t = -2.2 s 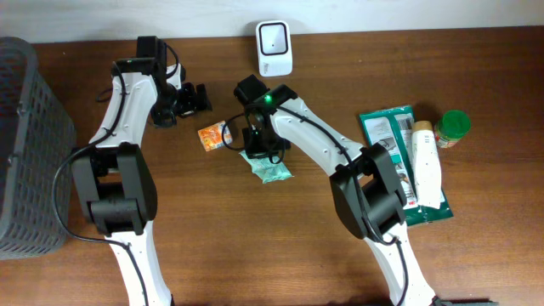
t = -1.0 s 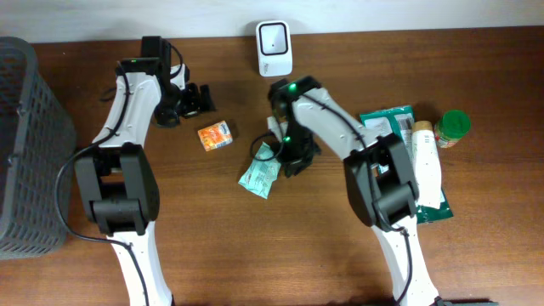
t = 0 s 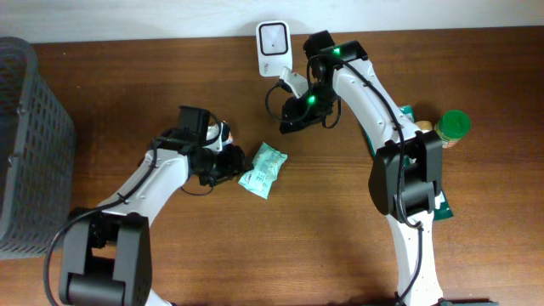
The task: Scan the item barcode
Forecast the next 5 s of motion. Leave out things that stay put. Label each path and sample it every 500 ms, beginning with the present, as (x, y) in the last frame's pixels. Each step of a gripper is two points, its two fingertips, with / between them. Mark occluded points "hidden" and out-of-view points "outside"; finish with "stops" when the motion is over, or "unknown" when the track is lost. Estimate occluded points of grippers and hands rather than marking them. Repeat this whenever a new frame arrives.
mint green pouch: (263, 170) (261, 168) (264, 168) (277, 156) (241, 154) (247, 151) (267, 146) (290, 130) (312, 111) (334, 92) (315, 57)
robot's left gripper: (234, 174)/(252, 167) (239, 182)/(247, 178) (244, 181)/(244, 181) (244, 181)/(244, 181) (224, 151)/(224, 151) (248, 172)/(248, 172) (246, 170)/(246, 170) (246, 169)/(246, 169) (245, 170)/(245, 170) (242, 169)/(242, 169) (160, 136)/(197, 124)
robot's right gripper: (282, 131)/(292, 126) (282, 131)/(292, 127) (262, 152)/(273, 146) (289, 150)/(289, 150) (252, 150)/(252, 150) (254, 148)/(254, 148) (287, 151)/(304, 148) (270, 142)/(282, 138) (261, 145)/(261, 145) (343, 77)/(343, 77) (336, 55)/(336, 55)

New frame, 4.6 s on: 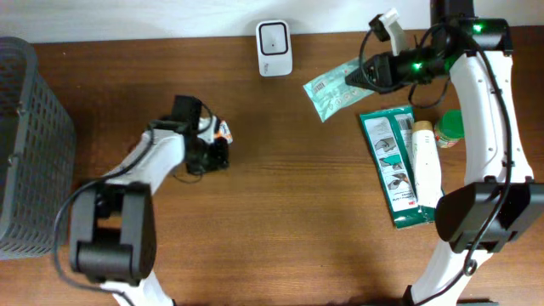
mint green pouch: (338, 88) (309, 49) hidden (274, 17) hidden (384, 107) (389, 133) stops
small orange packet: (215, 136) (215, 136) (215, 136) (215, 136) (215, 136) (215, 136) (215, 136) (215, 136) (224, 138) (242, 144) (255, 148)
robot's left gripper: (231, 167)/(231, 167) (160, 136)/(197, 124) stops
robot's right gripper: (349, 79)/(349, 79) (316, 39)/(317, 39) (286, 6)/(287, 6) (277, 15)/(277, 15) outside (400, 114)/(401, 114) (364, 111)/(392, 116) (222, 128)/(240, 121) (221, 136)/(226, 134) (277, 137)/(277, 137) (233, 131)/(235, 131)

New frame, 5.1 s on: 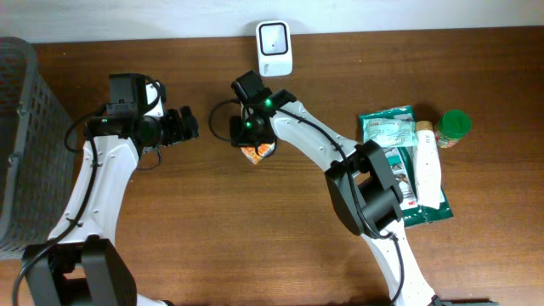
small orange packet: (258, 149) (272, 149) (269, 153) (264, 152) (259, 152) (264, 132) (275, 99) (282, 63) (283, 22) hidden hidden
robot's right gripper: (237, 142)/(238, 142) (295, 154)/(296, 154) (275, 136)/(285, 136) (275, 145)/(283, 144) (266, 155)/(280, 153) (265, 159)/(265, 159) (285, 109)/(285, 109) (323, 81)/(323, 81) (307, 29)/(307, 29) (291, 20)/(292, 20) (281, 34)/(281, 33)

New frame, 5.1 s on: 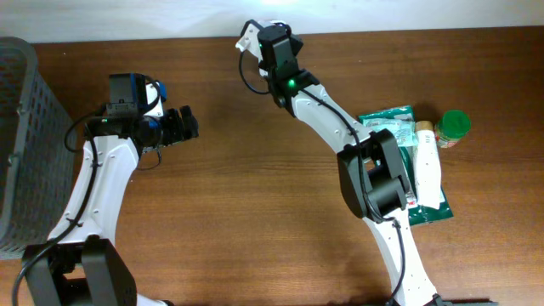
small orange packet: hidden (295, 34) (333, 76) (371, 118) (401, 151) stops
robot's left gripper: (159, 136)/(196, 124) (159, 136)/(196, 124) (159, 136)/(196, 124) (159, 136)/(196, 124) (159, 136)/(196, 124) (159, 136)/(196, 124) (159, 136)/(196, 124) (159, 136)/(196, 124) (149, 127)/(189, 118) (139, 174)/(188, 182) (136, 192)/(185, 197)
robot's right gripper: (278, 35)/(278, 35) (309, 51)/(310, 51) (405, 141)/(406, 141) (389, 104)/(417, 107) (404, 132)/(466, 125) (419, 152)/(477, 147) (395, 177)/(445, 174) (380, 187)/(425, 180) stops

